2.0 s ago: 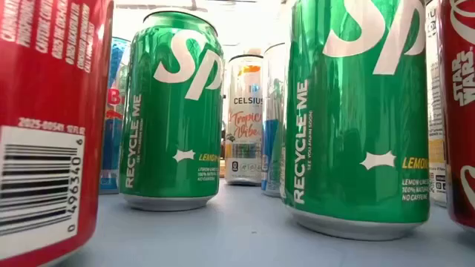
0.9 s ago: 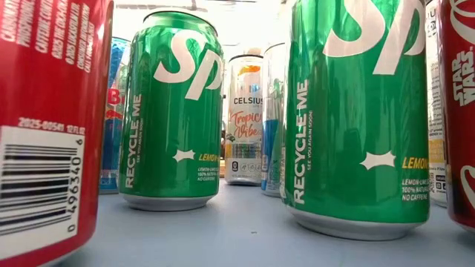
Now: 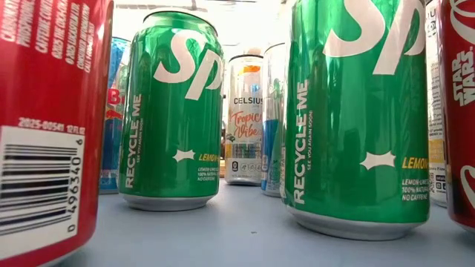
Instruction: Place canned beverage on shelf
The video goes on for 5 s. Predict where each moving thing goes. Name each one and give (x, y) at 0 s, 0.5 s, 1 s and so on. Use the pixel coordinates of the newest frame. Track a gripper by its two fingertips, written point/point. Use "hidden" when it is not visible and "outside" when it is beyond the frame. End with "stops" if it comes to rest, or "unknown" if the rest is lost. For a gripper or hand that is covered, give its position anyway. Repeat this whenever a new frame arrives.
robot's left gripper: (85, 47)/(85, 47) (110, 61)/(110, 61) (112, 61)/(112, 61) (116, 64)/(116, 64) (118, 68)/(118, 68) (112, 4)/outside outside outside outside outside outside
robot's right gripper: (396, 56)/(375, 69) (390, 58)/(372, 71) (394, 37)/(376, 69) (390, 37)/(376, 72) (389, 36)/(377, 73) outside/(378, 12) outside outside outside/(357, 11) (408, 15)/(366, 34) (415, 59)/(370, 68)

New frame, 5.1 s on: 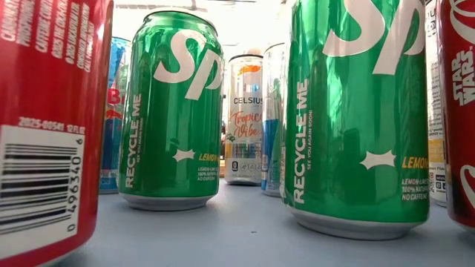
robot's right gripper: (411, 63)/(367, 71) (407, 67)/(368, 77) (374, 58)/(356, 66) (327, 22)/(319, 31) (295, 38)/(295, 42) (277, 72)/(277, 72) (274, 97)/(273, 98) (272, 104)/(271, 104) (276, 114)/(275, 114) stops

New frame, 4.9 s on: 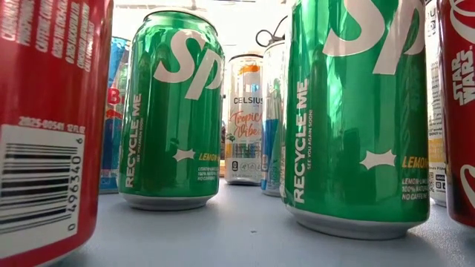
robot's right gripper: (277, 115)/(275, 115) (272, 95)/(271, 94) (270, 22)/(266, 30) outside outside outside (142, 32)/(123, 32) (139, 61)/(121, 61) (144, 67)/(129, 68) (148, 75)/(137, 76) (162, 64)/(153, 67)

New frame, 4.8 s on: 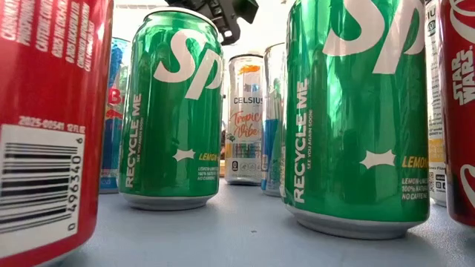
robot's right gripper: (152, 70)/(142, 72) (166, 48)/(158, 52) (205, 22)/(201, 26) (243, 41)/(241, 45) (266, 25)/(262, 29) (277, 46)/(276, 48) (277, 82)/(276, 83) (281, 93)/(279, 93) (283, 98)/(281, 98) (283, 105)/(281, 105) (287, 110)/(285, 109)

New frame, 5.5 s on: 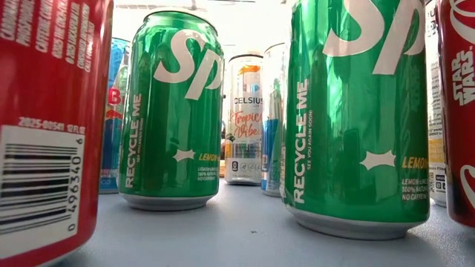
robot's right gripper: (289, 112)/(286, 111) (292, 75)/(291, 77) (302, 22)/(293, 39) outside/(382, 11) outside outside/(403, 4) (385, 8)/(364, 24) (361, 16)/(345, 29) (354, 13)/(340, 26) (351, 12)/(337, 26) (342, 17)/(331, 30)

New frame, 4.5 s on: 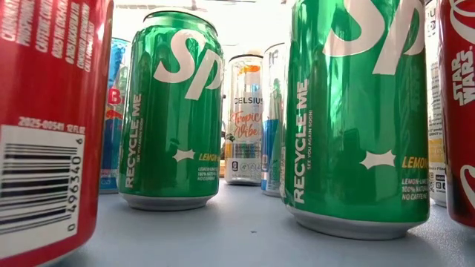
silver and blue beverage can: hidden hidden hidden hidden hidden hidden hidden hidden (210, 24) (213, 47) hidden
robot's left gripper: outside outside outside outside outside outside outside outside outside (227, 35)/(214, 28) (247, 85)/(233, 81)
robot's right gripper: (351, 12)/(337, 26) (342, 17)/(331, 30) (343, 17)/(332, 30) (343, 17)/(332, 30) (349, 37)/(337, 48) (347, 37)/(336, 47) (346, 36)/(335, 47) (339, 8)/(331, 22) (334, 8)/(329, 19) (315, 23)/(315, 33) (304, 33)/(307, 41)

